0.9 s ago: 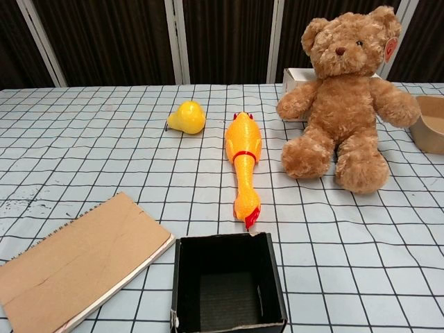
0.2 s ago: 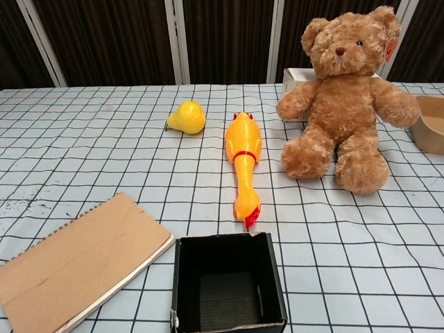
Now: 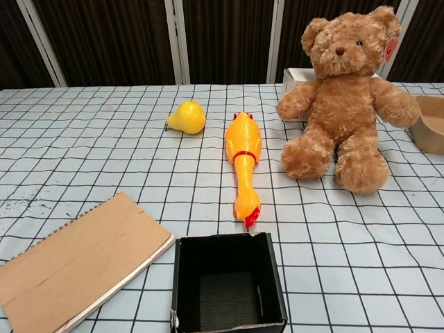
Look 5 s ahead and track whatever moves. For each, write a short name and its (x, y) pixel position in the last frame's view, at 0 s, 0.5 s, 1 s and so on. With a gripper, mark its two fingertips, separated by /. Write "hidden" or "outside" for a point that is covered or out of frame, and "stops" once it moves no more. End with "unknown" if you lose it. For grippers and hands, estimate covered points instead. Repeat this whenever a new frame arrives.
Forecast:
black gripper with orange tips: outside outside outside outside (406, 112)/(406, 103) (392, 114)/(398, 100) (395, 111)/(400, 102) (393, 108)/(398, 100) (394, 107)/(399, 100) (391, 94)/(394, 90) (395, 99)/(400, 94)

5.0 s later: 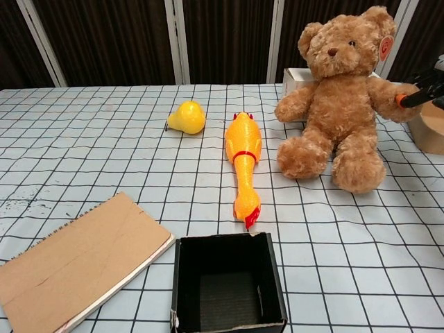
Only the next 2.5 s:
black gripper with orange tips: (395, 99)/(400, 94) (400, 100)/(403, 95) (400, 109)/(404, 103) (398, 105)/(401, 99) (390, 105)/(393, 94) outside

